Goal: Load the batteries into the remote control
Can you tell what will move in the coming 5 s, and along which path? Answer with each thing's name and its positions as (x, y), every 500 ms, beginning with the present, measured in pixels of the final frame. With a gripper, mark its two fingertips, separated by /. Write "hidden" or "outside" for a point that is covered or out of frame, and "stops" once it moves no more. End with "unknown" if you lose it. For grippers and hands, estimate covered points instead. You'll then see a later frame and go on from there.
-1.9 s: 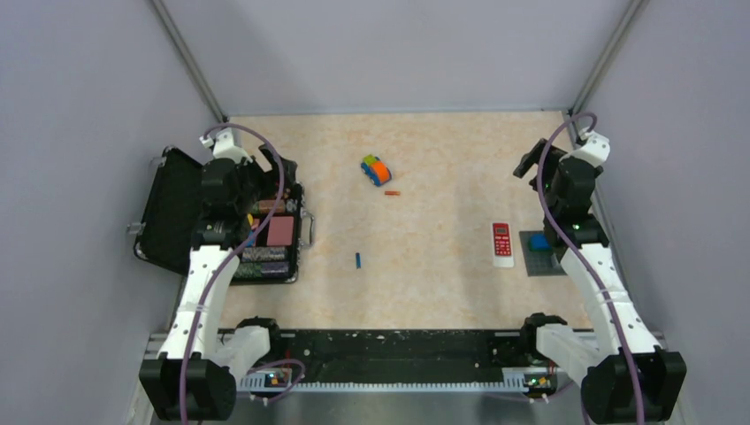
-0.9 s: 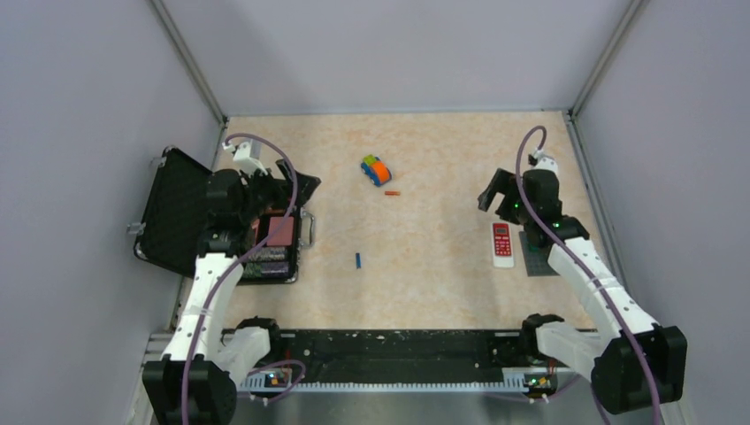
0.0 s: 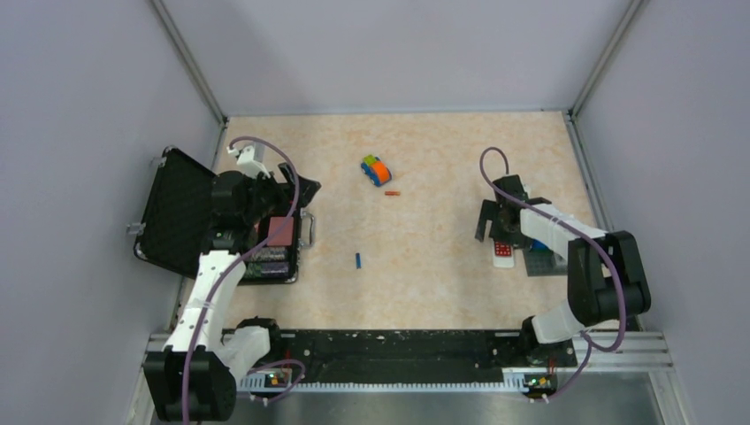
white and red remote control: (502, 244) (490, 243) (431, 213) (390, 191) (382, 185) (380, 183) (368, 180) (361, 181) (368, 175) (373, 167) (373, 174)
robot's left gripper: (293, 188)/(318, 183) (296, 189)/(321, 185) (331, 189)/(352, 188) (359, 161)/(372, 166) (373, 156)/(379, 162) (374, 158)/(379, 157) (353, 161)/(363, 150) (345, 173)/(356, 159) (343, 176)/(357, 160) (343, 158)/(361, 161) (343, 165)/(360, 182)
robot's right gripper: (484, 239)/(515, 246) (480, 238)/(498, 243) (414, 208)/(425, 210) (384, 183)/(385, 181) (378, 182)/(376, 181) (374, 179)/(375, 181) (377, 176)/(393, 169) (352, 195)/(371, 184) (359, 190)/(363, 187) (371, 178)/(373, 175) (376, 187)/(377, 184)

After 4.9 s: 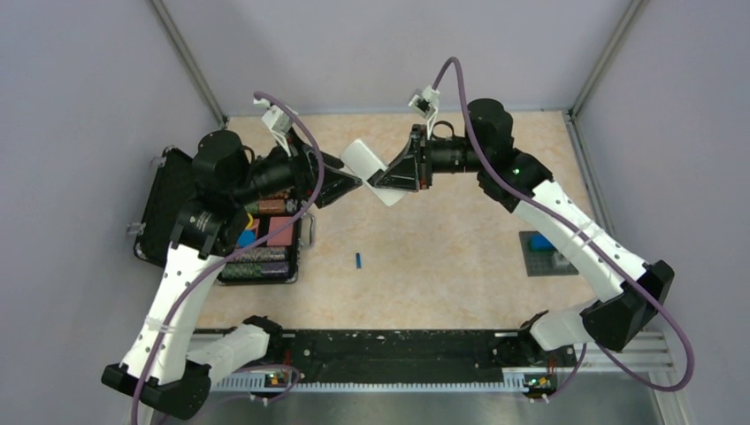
white and red remote control: (373, 171) (375, 181) (377, 191) (375, 193) (373, 177) (367, 157) (362, 155) (360, 158) (354, 156) (349, 152) (348, 156)
white battery cover: (391, 194) (394, 202) (396, 211) (395, 212) (393, 210) hidden (387, 165) (385, 169) (380, 167) (376, 161) (374, 166)
robot's left gripper: (343, 162)/(360, 178) (344, 166)/(360, 185) (362, 183)/(367, 195) (370, 187)/(371, 189) (367, 167)/(370, 168) (358, 147)/(360, 147) (353, 147)/(355, 147) (349, 151)/(350, 150) (346, 149)/(347, 148) (338, 145)/(340, 144) (340, 153)/(343, 152)
robot's right gripper: (374, 183)/(375, 180) (379, 202)/(379, 199) (379, 203)/(379, 200) (376, 206)/(376, 202) (369, 199)/(374, 181) (371, 156)/(374, 154) (377, 156)/(377, 157) (377, 164)/(376, 164) (377, 164)/(376, 164) (372, 161)/(373, 163) (369, 171)/(371, 173)

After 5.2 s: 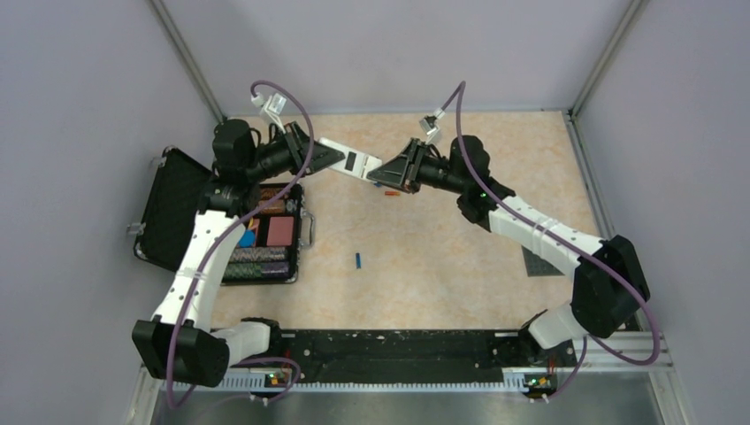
white and red remote control: (348, 160) (346, 161) (342, 170) (340, 177) (339, 182) (337, 184) (303, 179) (256, 185) (224, 190) stops
white battery cover: (374, 170) (371, 170) (376, 164) hidden hidden (425, 235) (425, 235) hidden hidden hidden hidden
robot's left gripper: (341, 155)/(343, 154) (338, 156)/(341, 156) (337, 165)/(340, 165) (332, 174)/(336, 174) (332, 178)/(336, 179) (332, 180)/(336, 180) (303, 173)/(308, 172) (249, 187)/(255, 183) (220, 193)/(225, 188) (214, 194)/(219, 189) (213, 195)/(218, 189)
robot's right gripper: (369, 174)/(371, 176) (368, 176)/(369, 177) (365, 169)/(365, 170) (410, 186)/(411, 186) (421, 227)/(421, 227) (427, 227)/(445, 238) (387, 217)/(407, 216) (344, 249)/(360, 240) (354, 260)/(367, 253) (359, 261)/(363, 260) (360, 263)/(361, 262)

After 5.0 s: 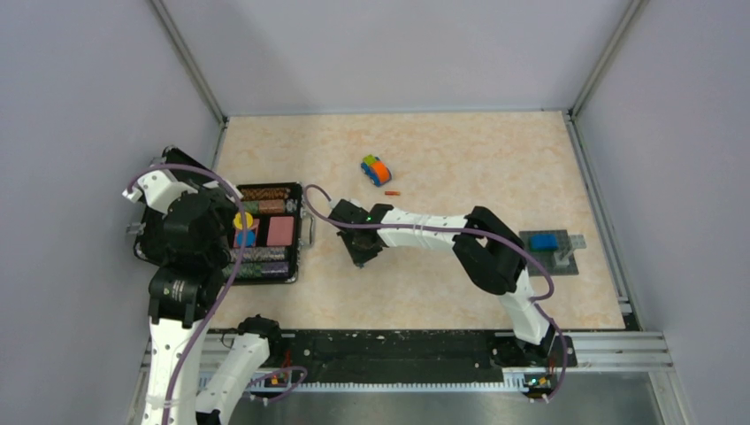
white and red remote control: (219, 191) (234, 184) (278, 174) (326, 177) (327, 175) (331, 179) (332, 180) (324, 174) (312, 185) (304, 193) (299, 197)
blue battery: (360, 259) (362, 219) (366, 195) (373, 189) (394, 229) hidden hidden (409, 269) stops
robot's left gripper: (213, 195)/(218, 189) (222, 188)/(227, 183) (269, 171)/(274, 168) (322, 174)/(327, 173) (320, 170)/(325, 170) (324, 173)/(328, 173) (325, 174)/(330, 174) (320, 170)/(324, 169) (308, 186)/(313, 184) (299, 193)/(304, 190) (295, 197)/(299, 194)
robot's right gripper: (360, 263)/(361, 262) (368, 235)/(369, 234) (368, 194)/(369, 193) (374, 190)/(375, 189) (397, 230)/(397, 229) (409, 269)/(409, 268) (410, 272)/(411, 265) (400, 251)/(411, 239) (405, 250)/(411, 256) (398, 254)/(404, 269) (403, 257)/(407, 270)

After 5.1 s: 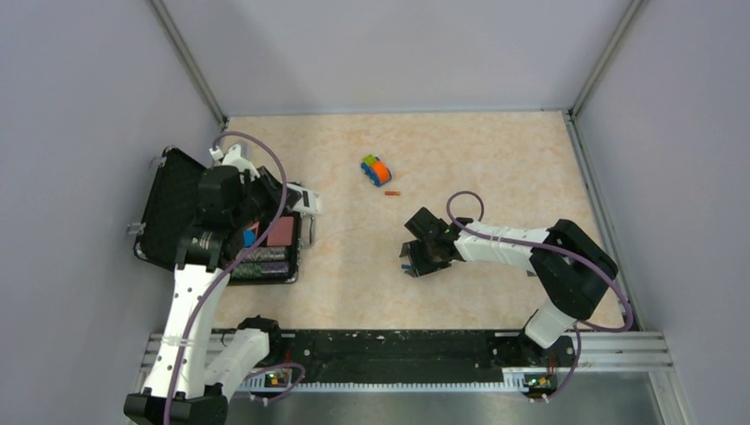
white and red remote control: (298, 198) (291, 197) (295, 200) (314, 208) (339, 222) (345, 227) (345, 230) stops
blue battery: (409, 269) (409, 267) (409, 267) hidden (375, 242) (367, 243) stops
robot's left gripper: (293, 197)/(298, 194) (285, 197)/(290, 194) (280, 196)/(285, 193) (301, 203)/(306, 201) (333, 222)/(336, 219) (340, 225)/(343, 223) stops
robot's right gripper: (403, 257)/(407, 270) (406, 261)/(408, 268) (406, 265)/(407, 267) (415, 260)/(417, 262) (376, 249)/(377, 249) (367, 252)/(368, 252) (363, 252)/(365, 253) stops

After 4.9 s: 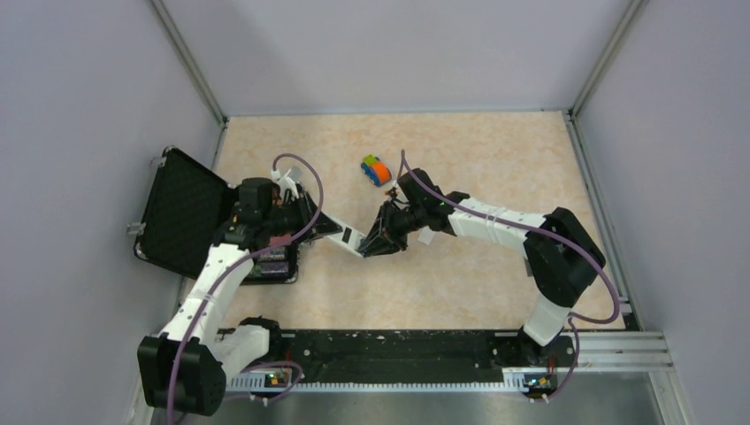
robot's right gripper: (359, 250)/(364, 254) (358, 247)/(364, 253) (358, 239)/(370, 250) (364, 230)/(383, 243) (367, 221)/(379, 227) (362, 222)/(372, 226) (363, 228)/(372, 231) (363, 229)/(370, 232) (360, 227)/(379, 234) (361, 212)/(388, 215) (369, 238)/(389, 224)

